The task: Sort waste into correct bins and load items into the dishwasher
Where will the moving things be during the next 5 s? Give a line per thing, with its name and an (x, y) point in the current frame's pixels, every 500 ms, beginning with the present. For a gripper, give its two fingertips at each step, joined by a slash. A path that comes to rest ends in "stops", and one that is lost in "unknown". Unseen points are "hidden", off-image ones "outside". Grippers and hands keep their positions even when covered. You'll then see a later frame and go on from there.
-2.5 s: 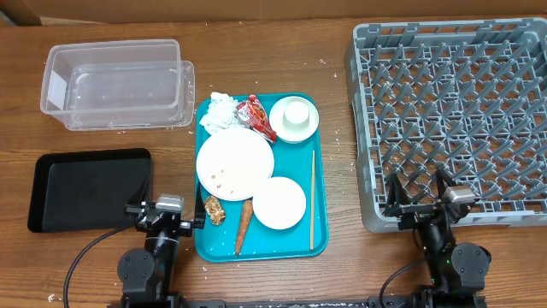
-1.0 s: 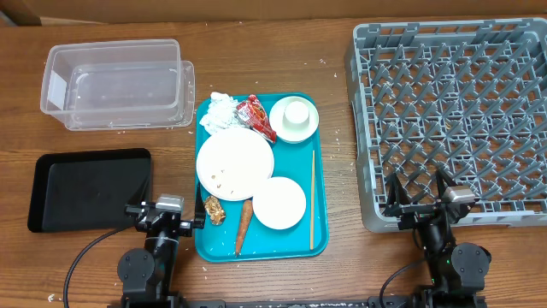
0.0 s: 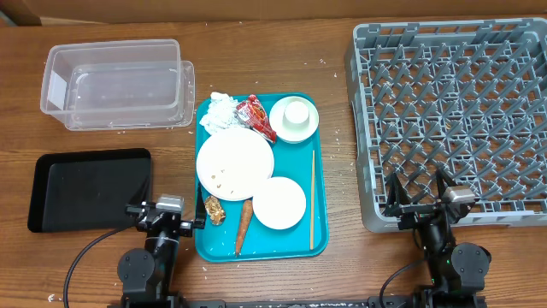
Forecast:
crumpled white napkin: (220, 114) (220, 114) (220, 114) (220, 114) (220, 114) (220, 114) (220, 115) (220, 117) (219, 118) (218, 119) (200, 106)
robot's left gripper: (152, 177)/(199, 184) (183, 177)/(216, 186) (185, 163)/(220, 173) (203, 123)/(240, 124) (190, 100)/(235, 96) (189, 104)/(230, 103) (204, 114)/(233, 113) (211, 120)/(231, 120) (214, 116)/(225, 116) (218, 114)/(219, 114) (216, 103)/(216, 103)

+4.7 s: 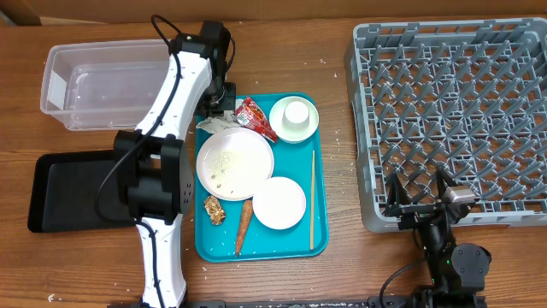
crumpled white napkin: (218, 119) (188, 98) (157, 77) (138, 69) (133, 82) (129, 95) stops
robot's left gripper: (218, 115)/(218, 115) (215, 96)/(215, 96) (187, 60)/(187, 60) (106, 60)/(115, 55) (126, 66)/(155, 52) (214, 77)/(246, 73) (233, 97)/(261, 88) (250, 107)/(276, 100) (240, 104)/(263, 95) (248, 118)/(262, 112) (252, 116)/(252, 116)

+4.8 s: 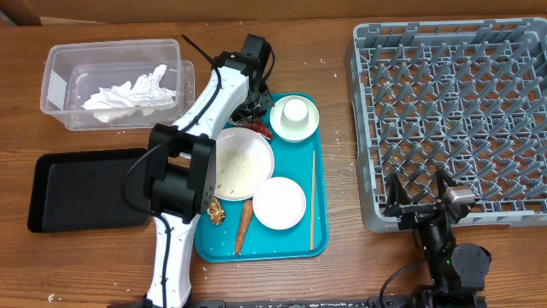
red snack wrapper: (254, 124) (229, 98) (164, 75) (121, 94) stops
robot's left gripper: (254, 116)/(257, 114) (235, 81)/(235, 81) (130, 49)/(137, 43) (128, 75)/(165, 52) (245, 81)/(286, 83) (237, 111)/(279, 114) (210, 118)/(251, 115) (194, 145)/(237, 142) (206, 128)/(244, 134) (204, 130)/(239, 140) (212, 130)/(234, 137)

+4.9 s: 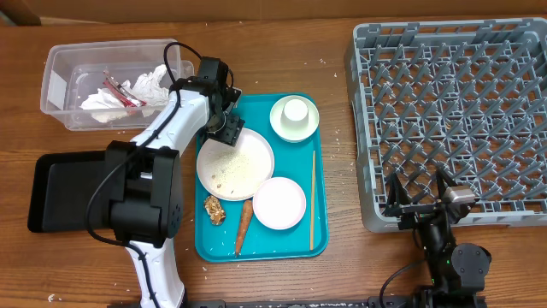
large white plate: (235, 163) (241, 159) (246, 155) (247, 153) (247, 151) (242, 145) (230, 133) (212, 117) (157, 113) (90, 131) (47, 176)
robot's left gripper: (212, 130)/(235, 138) (216, 133)/(230, 138) (217, 135)/(221, 136) (216, 137)/(217, 137) (214, 145)/(214, 145) (206, 131)/(206, 131) (194, 129)/(194, 129) (184, 121)/(184, 121) (111, 128)/(111, 128) (58, 165)/(58, 164) (22, 215)/(22, 215)

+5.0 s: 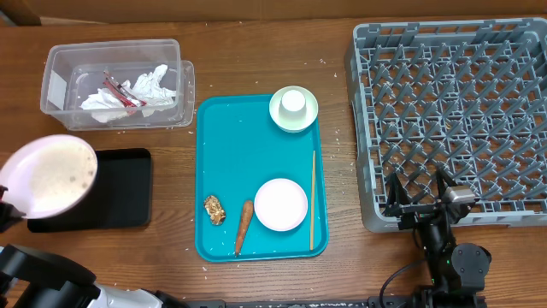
large white plate: (47, 176) (43, 199) (68, 210) (73, 210) (69, 211) (64, 208) (58, 198) (47, 189) (40, 178) (36, 174) (36, 165)
robot's left gripper: (22, 215)/(22, 215) (15, 237)/(16, 236) (38, 245)/(38, 245) (38, 241)/(38, 241) (31, 240)/(32, 240) (28, 229)/(28, 228) (25, 216)/(25, 216) (17, 205)/(17, 205) (10, 191)/(11, 191) outside outside

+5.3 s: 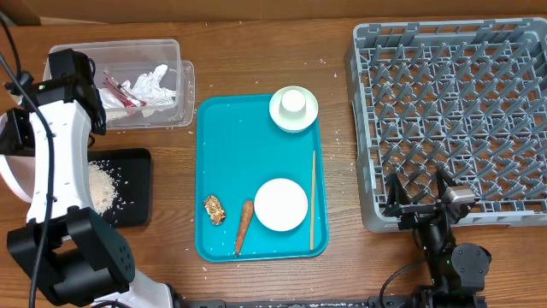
large white plate: (36, 159) (42, 153) (49, 152) (89, 152) (146, 92) (196, 101) (229, 127) (235, 139) stops
robot's left gripper: outside (8, 150)/(8, 150) (8, 157)/(8, 157) (57, 152)/(57, 152) (93, 103)/(93, 102) (169, 106)/(169, 106) (197, 131)/(197, 131) (198, 140)/(203, 139) (204, 144)/(207, 143) (176, 131)/(214, 123) (197, 182)/(241, 177)

